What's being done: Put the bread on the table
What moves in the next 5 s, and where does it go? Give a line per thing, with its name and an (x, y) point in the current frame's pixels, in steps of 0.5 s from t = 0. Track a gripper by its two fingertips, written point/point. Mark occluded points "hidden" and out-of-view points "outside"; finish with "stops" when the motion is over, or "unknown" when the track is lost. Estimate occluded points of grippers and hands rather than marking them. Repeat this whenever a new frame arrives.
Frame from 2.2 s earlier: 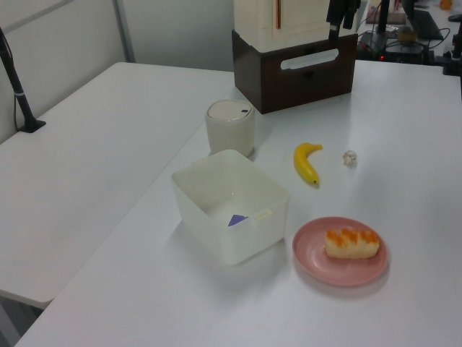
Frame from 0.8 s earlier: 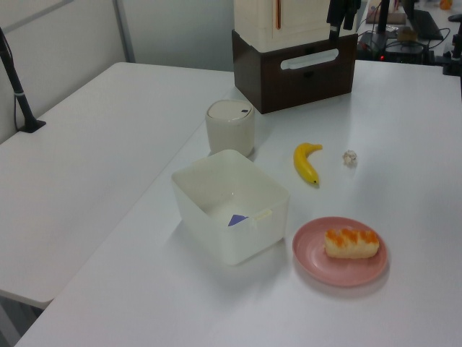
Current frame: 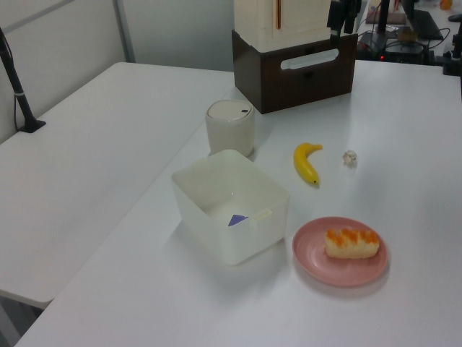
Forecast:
gripper: (348, 35)/(335, 45) (346, 42)/(334, 53) (335, 76)/(329, 90) (333, 122)/(333, 140) (354, 155)/(358, 178) (365, 177)/(372, 201) (366, 198)/(374, 223) (359, 215)/(367, 239) (349, 226)/(358, 251) (352, 242)/(359, 260) (350, 245)/(354, 255)

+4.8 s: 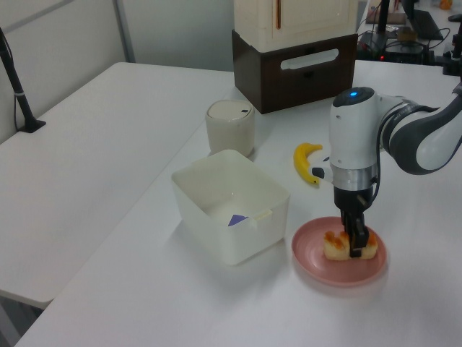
bread roll with orange topping: (350, 246) (343, 217) (341, 173) (346, 129) (369, 101) (379, 101) (378, 116) (377, 122) stops
gripper: (352, 248)/(356, 256) (344, 224)/(347, 232) (337, 172)/(336, 180) (348, 133)/(345, 139) (380, 100)/(374, 104) (385, 102)/(379, 106) (385, 116)/(379, 120) (389, 108)/(374, 118) (369, 100)/(355, 112) (339, 84)/(327, 98) (337, 68)/(326, 84)

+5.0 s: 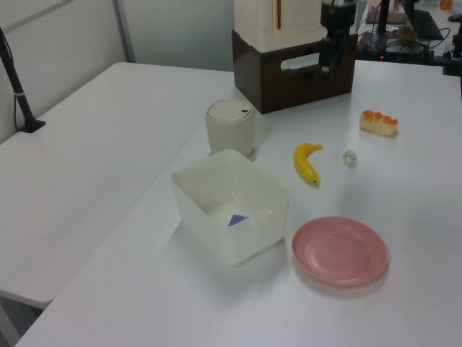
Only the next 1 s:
gripper: (337, 67)/(326, 82) (341, 45)/(326, 59) (344, 29)/(328, 42)

